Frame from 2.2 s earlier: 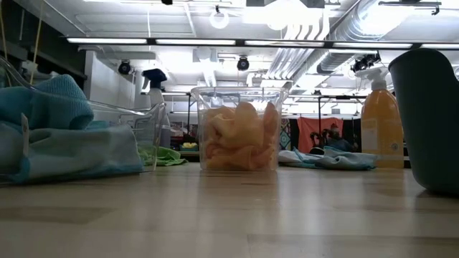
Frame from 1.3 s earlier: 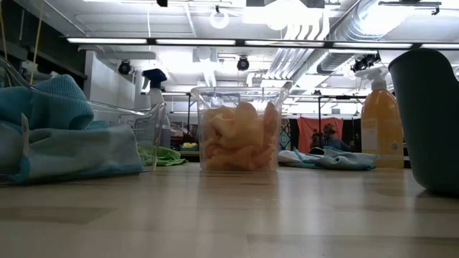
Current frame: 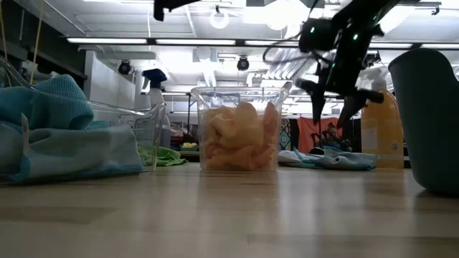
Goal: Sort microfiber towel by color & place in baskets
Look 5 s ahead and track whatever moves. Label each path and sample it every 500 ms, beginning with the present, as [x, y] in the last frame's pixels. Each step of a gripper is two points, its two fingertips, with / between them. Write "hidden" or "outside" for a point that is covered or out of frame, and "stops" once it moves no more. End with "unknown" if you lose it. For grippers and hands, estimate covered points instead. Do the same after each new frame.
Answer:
pale grey-blue towel: [330, 159] [328, 153] [325, 147] [320, 113] [302, 64] [252, 37] [235, 26] [218, 14] [222, 7] [253, 8] [256, 13]

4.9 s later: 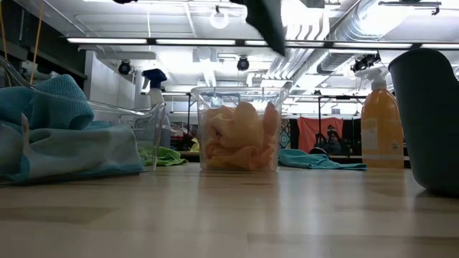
pale grey-blue towel: [264, 13] [234, 19] [195, 31] [139, 37] [112, 44] [111, 52] [93, 72] [84, 107] [82, 108] [83, 103] [83, 103]
left gripper: outside outside outside outside outside outside [75, 72]/[82, 72] [77, 111]/[85, 111] [66, 105]/[96, 102] outside outside

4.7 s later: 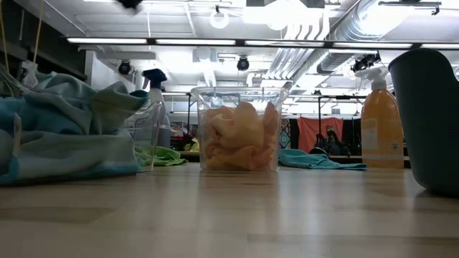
teal towel: [313, 161] [313, 161] [313, 161] [313, 161] [313, 161] [313, 161] [313, 161] [313, 161] [321, 161] [322, 139] [293, 85]
right gripper: outside outside outside outside [285, 9]/[299, 27] [304, 76]/[325, 86] [313, 131]/[340, 136] [312, 151]/[340, 154] [324, 163]/[344, 164] [342, 161]/[348, 162] outside

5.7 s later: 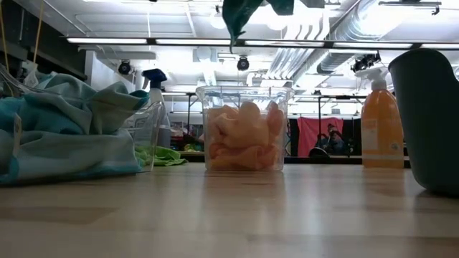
pale grey-blue towel: [83, 103] [83, 103] [83, 103] [83, 103] [83, 103] [83, 103] [83, 103] [83, 103] [84, 105] [88, 113] [90, 116]
teal towel: [251, 10] [250, 10] [251, 10] [249, 9] [248, 7] [241, 8] [193, 10] [111, 34] [71, 70] [65, 93] [61, 99]
left gripper: outside outside outside outside outside outside outside [73, 25]/[82, 24] [65, 62]/[73, 61] [56, 105]/[66, 104] [54, 110]/[70, 110]

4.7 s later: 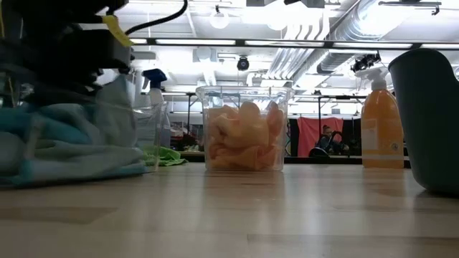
teal towel: [61, 100] [61, 97] [68, 89] [76, 79] stops
left gripper: [54, 116]/[65, 116] [54, 106]/[74, 106] outside outside outside outside outside outside [181, 27]/[186, 11] [118, 86]/[143, 80] [89, 133]/[125, 133]

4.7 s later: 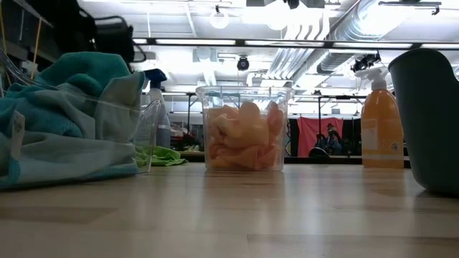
green towel: [152, 156] [152, 156] [150, 154] [139, 142] [158, 34] [196, 15] [219, 13] [217, 13] [217, 13] [225, 13] [235, 13]
left gripper: [86, 115]/[122, 115] [93, 143]/[125, 143] [109, 151]/[125, 151] [115, 118]/[120, 118] outside outside outside outside outside outside outside

